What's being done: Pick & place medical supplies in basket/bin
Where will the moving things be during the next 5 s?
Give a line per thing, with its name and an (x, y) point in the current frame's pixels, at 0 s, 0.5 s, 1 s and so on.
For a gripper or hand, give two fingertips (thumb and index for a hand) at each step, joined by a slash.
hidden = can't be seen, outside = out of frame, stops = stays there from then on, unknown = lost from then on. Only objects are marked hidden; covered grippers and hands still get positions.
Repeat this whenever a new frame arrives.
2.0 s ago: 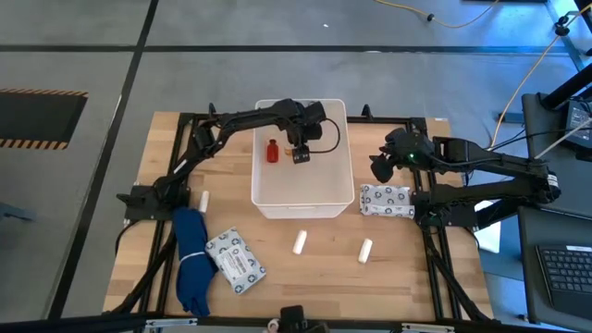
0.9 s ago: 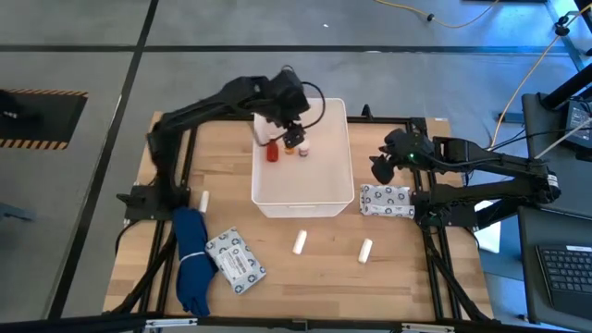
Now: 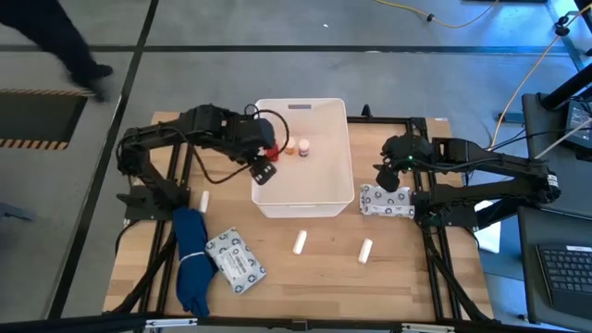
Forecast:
white gauze roll: (204, 202) (204, 202) (204, 202) (204, 202) (204, 202) (212, 191) hidden hidden hidden hidden hidden
human hand: outside outside outside outside outside outside (537, 2)/(544, 5) (585, 8)/(590, 12) outside outside outside
robot's left gripper: (258, 156)/(267, 166) (219, 168)/(231, 174) (201, 195)/(213, 199) (200, 197)/(212, 201) (203, 200)/(212, 202) (213, 189)/(216, 190) (250, 127)/(252, 129) (296, 137)/(297, 141) (300, 162)/(300, 165) (293, 166)/(293, 169) (292, 159)/(293, 168)

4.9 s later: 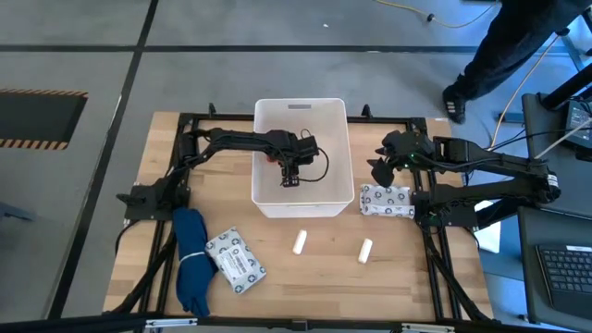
human hand: outside outside outside outside outside outside outside (544, 19)/(536, 27) (576, 8)/(579, 13) outside outside
robot's left gripper: (292, 161)/(293, 169) (304, 143)/(307, 153) (310, 198)/(312, 212) (303, 257)/(308, 270) (298, 245)/(307, 251) (296, 240)/(306, 245) (297, 248)/(301, 250) (310, 241)/(313, 245) (296, 173)/(297, 177) (298, 157)/(299, 161) (294, 163)/(295, 166)

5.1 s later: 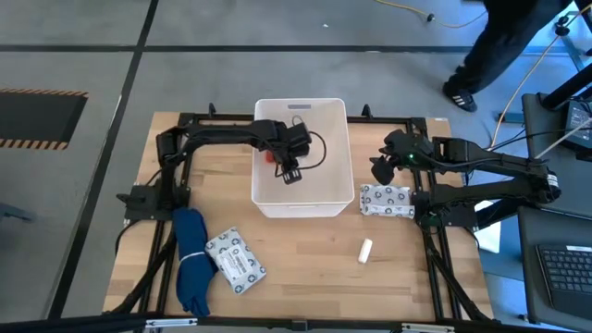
white gauze roll: (365, 251) (365, 251) (365, 251) (365, 251) (365, 251) (365, 251) (365, 251) (365, 251) (364, 252) (365, 246) (338, 200)
robot's left gripper: (294, 164)/(295, 167) (287, 165)/(289, 169) (285, 163)/(288, 171) (303, 143)/(307, 152) (314, 169)/(316, 180) (323, 203)/(325, 215) (322, 214)/(324, 227) (320, 216)/(322, 229) (316, 218)/(319, 230) (315, 218)/(317, 231) (307, 196)/(310, 210)
robot's right gripper: (370, 160)/(379, 151) (370, 160)/(379, 151) (370, 160)/(379, 151) (378, 170)/(384, 158) (405, 204)/(403, 189) (412, 228)/(406, 215) (396, 252)/(388, 241) (372, 258)/(364, 249) (370, 256)/(364, 248) (376, 259)/(373, 255) (335, 201)/(334, 196)

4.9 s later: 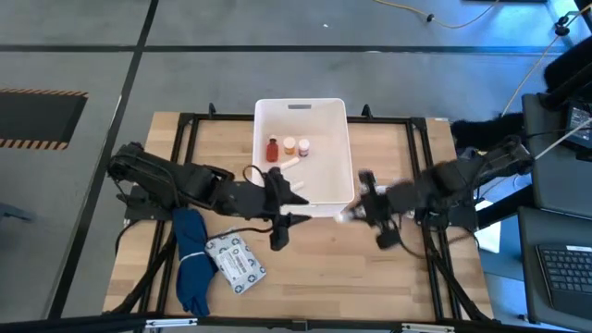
white gauze roll: (290, 163) (290, 163) hidden hidden hidden (290, 163) (292, 168) (294, 173) stops
white gauze roll: (349, 215) (297, 143) hidden hidden hidden (292, 181) (294, 183) (296, 185) stops
white patterned packet: (387, 201) (387, 201) (387, 201) (387, 201) (387, 201) (387, 201) (387, 201) (387, 201) (387, 201) (384, 209) (381, 218)
orange pill bottle: (290, 146) (290, 146) hidden hidden hidden (290, 146) (289, 150) (288, 153) (287, 156) (286, 159) (285, 161)
robot's left gripper: (309, 203)/(311, 217) (299, 187)/(301, 202) (279, 176)/(281, 190) (270, 166)/(272, 180) (269, 166)/(272, 180) (269, 165)/(272, 179) (272, 172)/(275, 185) (282, 188)/(286, 200) (281, 186)/(285, 199) stops
robot's right gripper: (347, 220)/(345, 214) (296, 148)/(296, 144) (291, 158)/(291, 155) (289, 163)/(289, 159) (287, 168)/(288, 158) (299, 159)/(301, 146) (340, 192)/(341, 179) (365, 198)/(367, 186) (368, 193)/(369, 179) (382, 196)/(386, 185) (382, 207)/(389, 201)

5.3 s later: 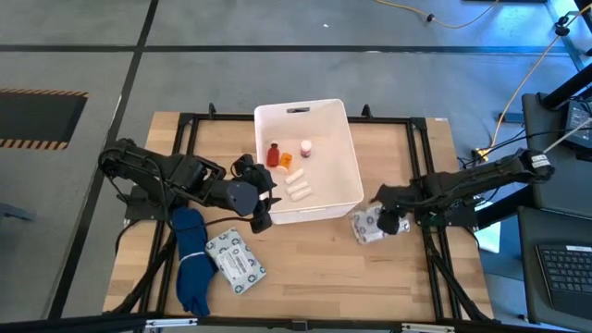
white patterned packet: (379, 223) (373, 247) (371, 266) (368, 271) (362, 273) stops
robot's left gripper: (277, 186)/(281, 198) (279, 188)/(284, 199) (297, 208)/(301, 220) (327, 244)/(328, 257) (333, 262)/(333, 268) (349, 272)/(349, 272) stops
robot's right gripper: (379, 221)/(381, 217) (376, 242)/(377, 237) (371, 265)/(371, 260) (367, 272)/(366, 267) (357, 272)/(356, 266) (366, 287)/(367, 281) (392, 275)/(397, 268) (376, 274)/(389, 263) (373, 274)/(385, 268) (368, 274)/(378, 268) (368, 274)/(377, 268)

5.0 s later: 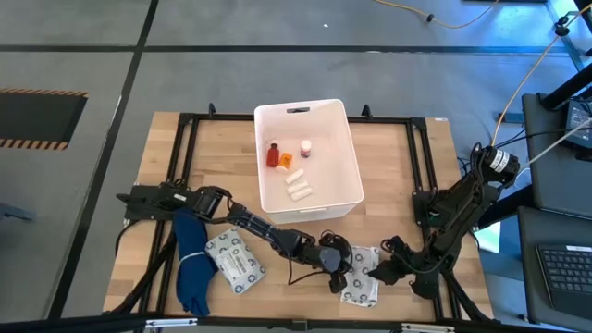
white patterned packet: (361, 276) (360, 277) (361, 282) (359, 281) (357, 279) (356, 280) (357, 286) (352, 234) (343, 143) (310, 142) (310, 180)
robot's left gripper: (348, 268)/(348, 268) (348, 268)/(348, 268) (345, 273)/(345, 273) (346, 272)/(346, 272) (347, 274)/(347, 275) (345, 262)/(346, 269) (347, 246)/(345, 256) (323, 213)/(323, 225) (302, 190)/(305, 201) (283, 168)/(286, 179) (274, 157)/(277, 167)
robot's right gripper: (368, 274)/(377, 268) (367, 275)/(377, 269) (361, 277)/(370, 271) (360, 275)/(366, 270) (362, 276)/(367, 272) (363, 277)/(368, 273) (364, 280)/(366, 275) (364, 238)/(362, 227) (356, 148)/(360, 135) (319, 143)/(321, 131) (316, 177)/(313, 167)

